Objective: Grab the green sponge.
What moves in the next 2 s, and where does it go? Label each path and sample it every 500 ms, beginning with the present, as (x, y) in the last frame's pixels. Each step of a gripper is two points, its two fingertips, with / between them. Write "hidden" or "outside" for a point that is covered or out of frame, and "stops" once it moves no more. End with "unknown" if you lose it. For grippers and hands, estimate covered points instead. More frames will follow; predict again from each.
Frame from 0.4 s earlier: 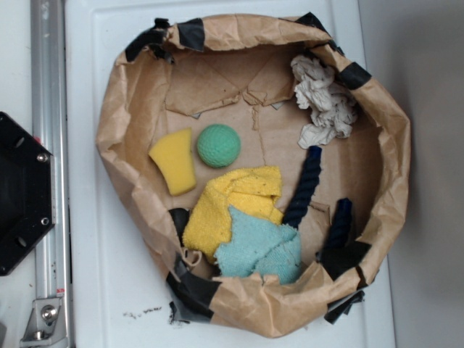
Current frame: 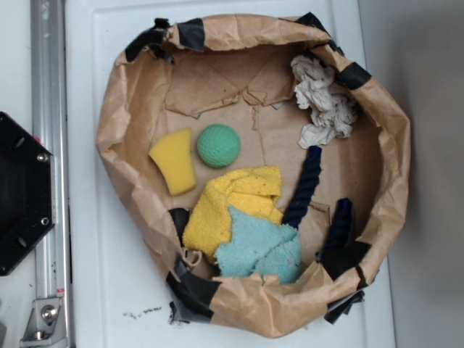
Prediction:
yellow sponge: (175, 160) hidden (175, 160) (172, 158) (156, 154)
black robot gripper: outside (127, 145)/(199, 130) (154, 152)/(212, 138) (154, 159)/(192, 151) (139, 155)/(174, 150)

